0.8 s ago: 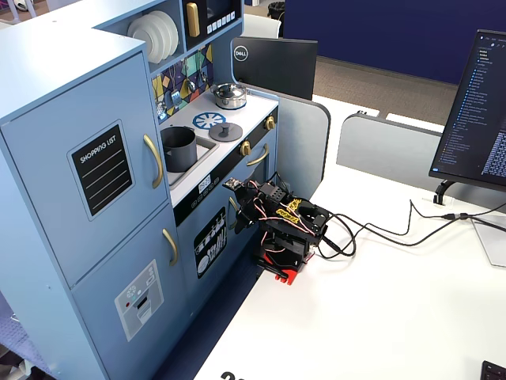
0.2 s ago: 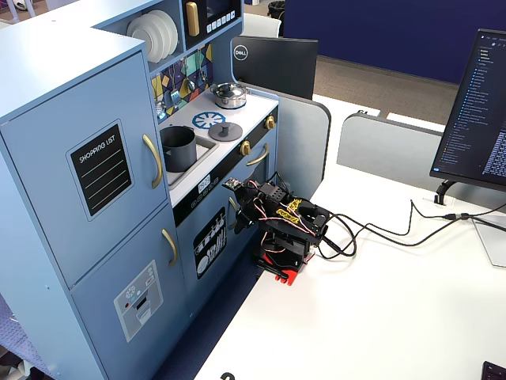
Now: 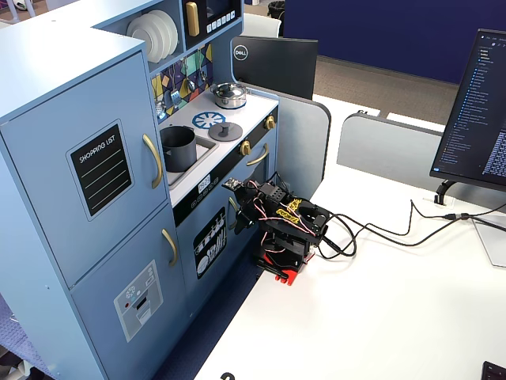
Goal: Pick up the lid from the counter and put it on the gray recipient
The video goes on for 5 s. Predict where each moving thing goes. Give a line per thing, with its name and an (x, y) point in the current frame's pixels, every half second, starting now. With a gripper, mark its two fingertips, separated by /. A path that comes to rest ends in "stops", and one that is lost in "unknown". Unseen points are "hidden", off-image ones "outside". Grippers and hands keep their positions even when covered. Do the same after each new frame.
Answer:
gray round lid: (225, 131) (225, 131) (225, 131) (225, 131) (225, 131) (225, 131) (225, 131) (225, 131) (222, 129) (206, 116) (189, 121)
black robot gripper: (236, 234)/(230, 229) (235, 196)/(232, 191) (223, 143)/(225, 139) (214, 128)/(234, 123) (214, 129)/(232, 123) (213, 129)/(231, 123) (215, 130)/(229, 125) (218, 130)/(227, 126) (216, 126)/(222, 123) (201, 114)/(206, 110) (185, 118)/(189, 114)

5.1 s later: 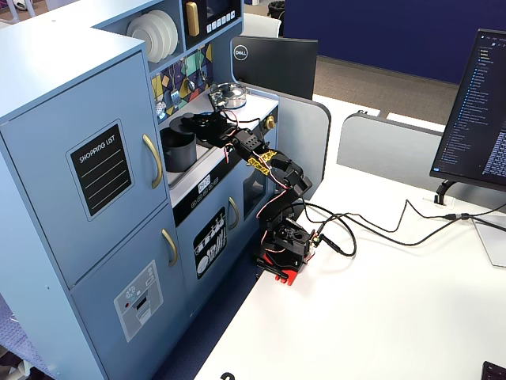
gray round lid: (186, 124) (176, 131) (176, 133) stops
black robot gripper: (181, 121)/(185, 117) (169, 127)/(173, 123) (169, 131)/(173, 126) (169, 134)/(173, 129) (171, 136)/(178, 129) (177, 140)/(190, 128) (203, 164)/(215, 153) (230, 206)/(233, 198) (236, 233)/(230, 228) stops

